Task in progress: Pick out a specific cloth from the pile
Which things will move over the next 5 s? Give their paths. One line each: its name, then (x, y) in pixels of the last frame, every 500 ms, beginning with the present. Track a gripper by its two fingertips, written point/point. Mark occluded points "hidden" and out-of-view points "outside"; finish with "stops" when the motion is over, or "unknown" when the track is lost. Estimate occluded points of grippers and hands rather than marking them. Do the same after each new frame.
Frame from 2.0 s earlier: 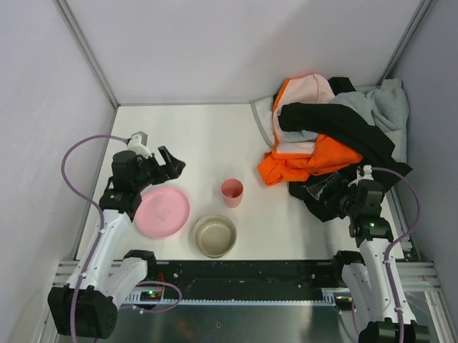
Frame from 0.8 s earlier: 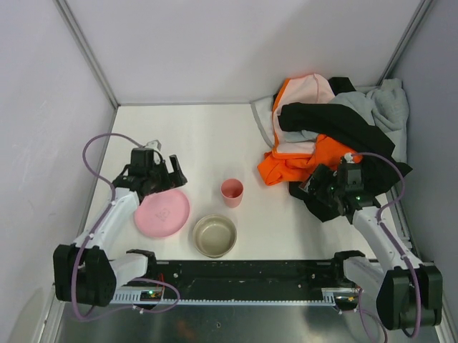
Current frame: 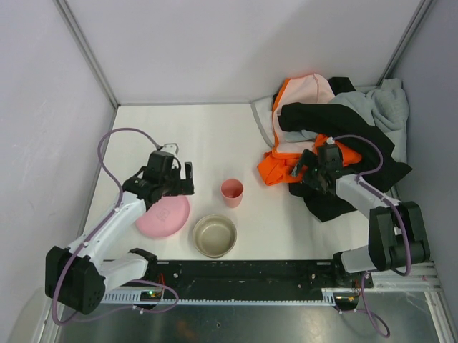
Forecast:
orange cloth: (309, 159) (310, 154) (319, 125) (320, 130) (320, 140) (321, 139) (323, 139) (323, 139) (323, 139) (323, 137) (312, 127)
large black garment: (350, 136) (352, 134) (365, 124) (363, 128) (360, 130) (360, 134) (360, 138) (360, 139) (360, 139) (359, 139) (355, 127)
pale pink cloth with orange trim: (301, 111) (302, 109) (303, 98) stops
robot's right gripper: (291, 174)/(310, 184) (298, 173)/(300, 173) (336, 121)/(338, 122) (344, 123)/(345, 125) (328, 139)/(332, 142) (321, 137)/(341, 146) (346, 161)/(364, 177) (362, 174)/(371, 195) (369, 172)/(373, 194) (365, 166)/(365, 167) (361, 108)/(361, 108)

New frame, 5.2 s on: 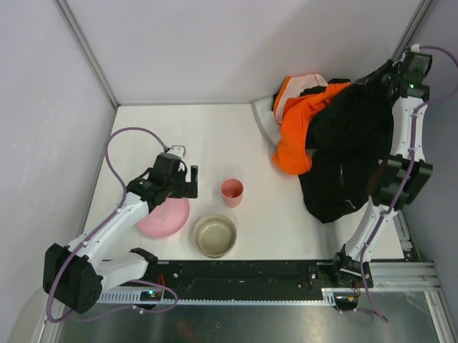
orange cloth: (306, 122) (306, 135) (309, 140) (316, 139) (317, 139) (318, 139) (317, 138) (317, 136) stops
large black garment: (354, 120) (349, 130) (349, 136) (353, 142) (354, 145) (354, 146) (353, 145) (351, 142) (351, 142) (350, 142) (347, 140)
robot's right gripper: (358, 82)/(358, 83) (335, 122)/(335, 122) (331, 122)/(341, 131) (336, 140)/(354, 154) (328, 173)/(346, 187) (316, 176)/(333, 190) (299, 159)/(314, 171) (288, 158)/(304, 169) (289, 159)/(306, 169) (283, 159)/(299, 168) (280, 161)/(284, 163)

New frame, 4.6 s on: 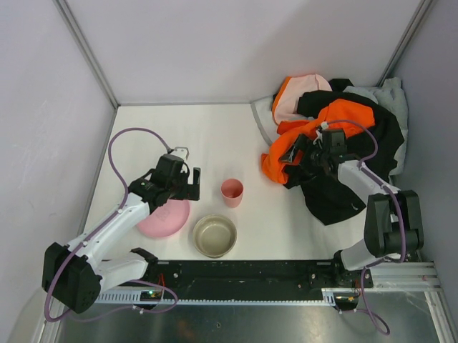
orange cloth: (316, 135) (313, 134) (305, 118) (306, 107) (310, 113) (311, 121) stops
large black garment: (350, 141) (346, 139) (346, 129) (348, 125) (347, 131) (346, 136) stops
robot's left gripper: (174, 190)/(199, 192) (175, 191)/(199, 193) (175, 191)/(199, 193) (175, 191)/(199, 193) (174, 188)/(198, 190) (189, 158)/(212, 158) (233, 164)/(251, 161) (283, 187)/(302, 187) (301, 212)/(320, 212) (313, 209)/(328, 207) (323, 210)/(324, 210)
robot's right gripper: (280, 160)/(296, 170) (281, 160)/(281, 161) (302, 124)/(302, 124) (345, 75)/(345, 75) (337, 118)/(337, 118) (338, 124)/(338, 124) stops

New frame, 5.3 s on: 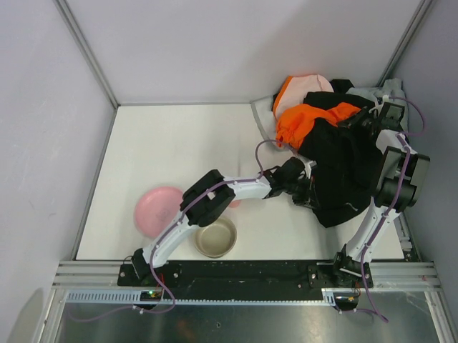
black drawstring shorts: (339, 189) (334, 181) (319, 175) (270, 158) (235, 148) (223, 141) (197, 135) (151, 125) (178, 126) (166, 114) (159, 137)
orange cloth: (311, 121) (312, 123) (314, 123) (317, 128) (318, 134) (320, 136) (320, 138) stops
large black garment: (346, 137) (348, 140) (353, 147) (349, 158) (347, 167) (348, 171) (348, 175) (346, 177) stops
grey cloth: (378, 114) (379, 117) (383, 124) (386, 129) stops
robot's left gripper: (321, 210)/(321, 210) (320, 184)/(320, 184) (301, 153)/(301, 153) (264, 112)/(264, 112) (235, 91)/(235, 91) (211, 81)/(211, 81) (171, 70)/(171, 70) (156, 65)/(156, 65) (154, 64)/(154, 64) (151, 53)/(151, 53) (158, 96)/(158, 96)
robot's right gripper: (338, 126)/(339, 127) (336, 126)/(338, 129) (333, 124)/(340, 135) (340, 135)/(352, 151) (343, 151)/(358, 167) (344, 155)/(359, 170) (344, 157)/(361, 171) stops

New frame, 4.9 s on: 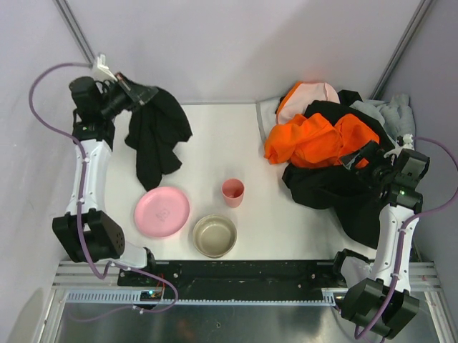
black drawstring shorts: (157, 135) (169, 152) (174, 155) stops
robot's left gripper: (156, 89)/(156, 89) (170, 132)/(170, 132) (174, 167)/(174, 167) (169, 169)/(173, 164) (161, 161)/(172, 147) (165, 163)/(176, 150) (174, 168)/(187, 157) (186, 170)/(206, 166) (176, 176)/(201, 179) (158, 170)/(186, 174) (154, 173)/(182, 176)
robot's right gripper: (342, 158)/(359, 172) (338, 161)/(355, 175) (337, 162)/(354, 176) (336, 162)/(353, 176) (336, 162)/(353, 176) (329, 163)/(347, 175) (304, 170)/(323, 178) (292, 176)/(313, 182) (285, 183)/(307, 188) (290, 183)/(313, 187) (295, 182)/(317, 185)

